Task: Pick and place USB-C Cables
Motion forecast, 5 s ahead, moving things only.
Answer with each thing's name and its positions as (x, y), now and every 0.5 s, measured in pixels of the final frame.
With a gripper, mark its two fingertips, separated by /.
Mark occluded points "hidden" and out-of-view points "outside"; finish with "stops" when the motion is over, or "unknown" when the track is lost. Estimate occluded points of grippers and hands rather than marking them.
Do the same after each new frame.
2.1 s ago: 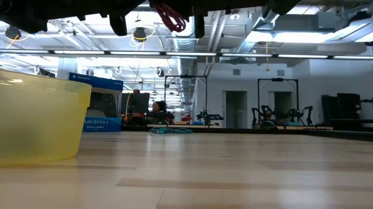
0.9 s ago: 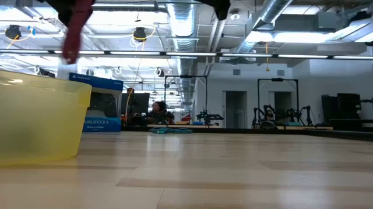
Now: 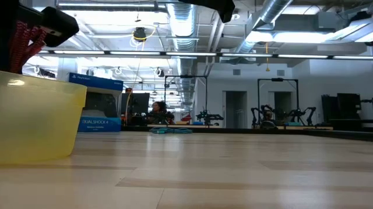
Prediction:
red braided cable: (21, 61) (16, 28) (17, 41) (19, 71) (20, 102) (21, 127) stops
robot's left gripper: (10, 74)/(10, 74) (16, 41)/(15, 41) (15, 53)/(15, 53) (8, 90)/(8, 90) (6, 90)/(2, 90) (16, 90)/outside (37, 71)/(4, 68) (74, 22)/(52, 14) outside outside outside
robot's right gripper: outside/(179, 0) outside/(179, 0) outside outside outside outside outside/(181, 3) outside/(179, 13) (173, 25)/(181, 37) (181, 48)/(189, 54) (178, 81)/(183, 80)

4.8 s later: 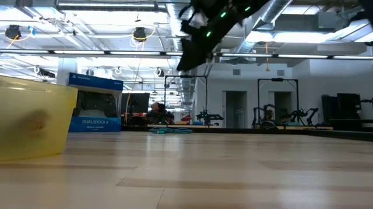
teal braided cable: (171, 131) (171, 131) (171, 131) (171, 131) (171, 131) (171, 131) (171, 131) (171, 131) (171, 131) (172, 130) (183, 130)
robot's left gripper: outside outside outside (130, 31)/(126, 29) (154, 82)/(156, 82) (162, 115)/(165, 116) (159, 132)/(162, 134) (170, 136)/(170, 136) (176, 107)/(176, 107) (161, 122)/(161, 122) (168, 137)/(168, 137)
robot's right gripper: (177, 68)/(184, 68) (178, 99)/(181, 97) (194, 122)/(194, 121) (194, 95)/(194, 96) (211, 25)/(210, 33) outside outside outside/(211, 5) outside/(215, 9) stops

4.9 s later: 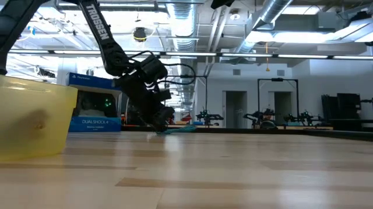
teal braided cable: (177, 129) (205, 132) (217, 134) (216, 131) (224, 139) (225, 139) (223, 133) (220, 118) (216, 104) (194, 78) (159, 46)
robot's left gripper: (165, 136)/(165, 136) (178, 146)/(178, 146) (180, 150)/(180, 150) (181, 143)/(180, 141) (181, 101)/(178, 92) (155, 55)/(148, 45) (141, 52)/(134, 42) (138, 58)/(132, 49) (141, 51)/(135, 41) outside outside
robot's right gripper: outside/(213, 7) outside/(217, 14) (260, 34)/(253, 50) (298, 66)/(286, 76) (233, 53)/(232, 66) (221, 91)/(226, 96) (228, 127)/(234, 126) (227, 158)/(234, 153) (224, 146)/(224, 146) (182, 37)/(182, 37) outside

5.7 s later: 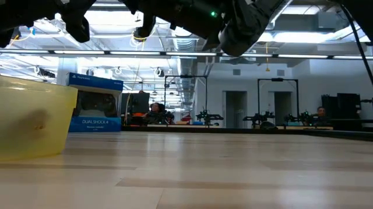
teal braided cable: (111, 0) (108, 4) (106, 6) (108, 7) (111, 9) (113, 10) (57, 20) (24, 31) (7, 41) hidden hidden
robot's right gripper: outside outside outside outside outside/(97, 2) outside outside (224, 3)/(224, 10) (220, 6)/(220, 13) stops

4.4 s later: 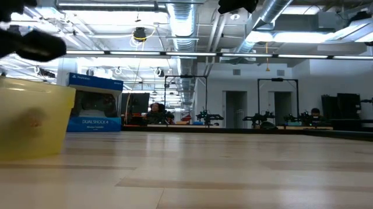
robot's left gripper: outside outside outside outside outside outside outside outside (51, 14)/outside (54, 18)/(34, 1) (54, 18)/(34, 2)
robot's right gripper: (219, 6)/(219, 12) (219, 5)/(219, 12) outside/(219, 7) outside outside outside outside/(309, 4) (299, 19)/(294, 28) (297, 33)/(292, 41) (297, 45)/(292, 52) (297, 48)/(292, 54)

